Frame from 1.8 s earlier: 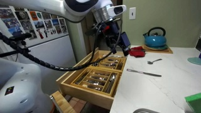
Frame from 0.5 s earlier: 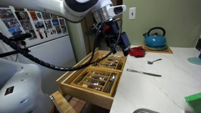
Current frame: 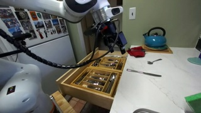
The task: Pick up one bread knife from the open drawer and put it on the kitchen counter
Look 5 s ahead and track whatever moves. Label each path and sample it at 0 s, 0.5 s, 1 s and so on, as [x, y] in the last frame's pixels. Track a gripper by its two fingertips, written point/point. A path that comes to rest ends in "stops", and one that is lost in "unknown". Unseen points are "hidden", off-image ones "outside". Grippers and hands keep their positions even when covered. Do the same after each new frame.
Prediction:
gripper: [124, 54]/[113, 53] [108, 55]/[99, 54] [95, 58]/[88, 57] [89, 63]/[83, 61] [87, 65]/[82, 63] [86, 67]/[80, 65] [82, 70]/[77, 69] [81, 73]/[78, 71] [82, 74]/[79, 72] [84, 76]/[81, 75] [84, 77]/[82, 76]

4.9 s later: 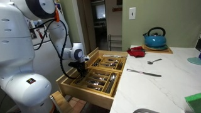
silver table knife: [82, 78] [82, 78] [82, 78] [82, 78] [82, 78] [82, 78] [83, 77] [83, 76] [84, 73] [84, 70] [86, 67]
gripper: [84, 77]/[82, 76] [84, 77]/[82, 76] [84, 78]/[83, 77] [85, 78]/[83, 77] [85, 77]/[84, 77] [85, 77]/[84, 77] [85, 78]/[84, 78] [85, 78]/[84, 78] [85, 76]/[84, 76] [85, 71]/[84, 71] [85, 68]/[84, 67]

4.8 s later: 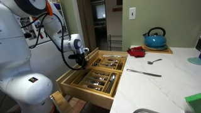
silver table knife: [84, 68] [87, 65] [90, 62] [94, 60] [99, 60] [103, 61] [114, 64] [129, 68] [139, 73] [144, 77] [144, 77]
gripper: [85, 69]/[84, 69] [84, 65]/[83, 65] [86, 63]/[85, 63] [94, 60]/[94, 60] [98, 60]/[98, 60] [101, 61]/[100, 61] [113, 65]/[113, 65] [127, 69]/[126, 69] [136, 74]/[136, 73] [141, 78]/[141, 78] [140, 76]/[140, 76]

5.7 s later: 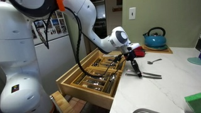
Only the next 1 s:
gripper: [141, 76]/[140, 74] [140, 71]/[138, 68] [129, 59]/[124, 57]

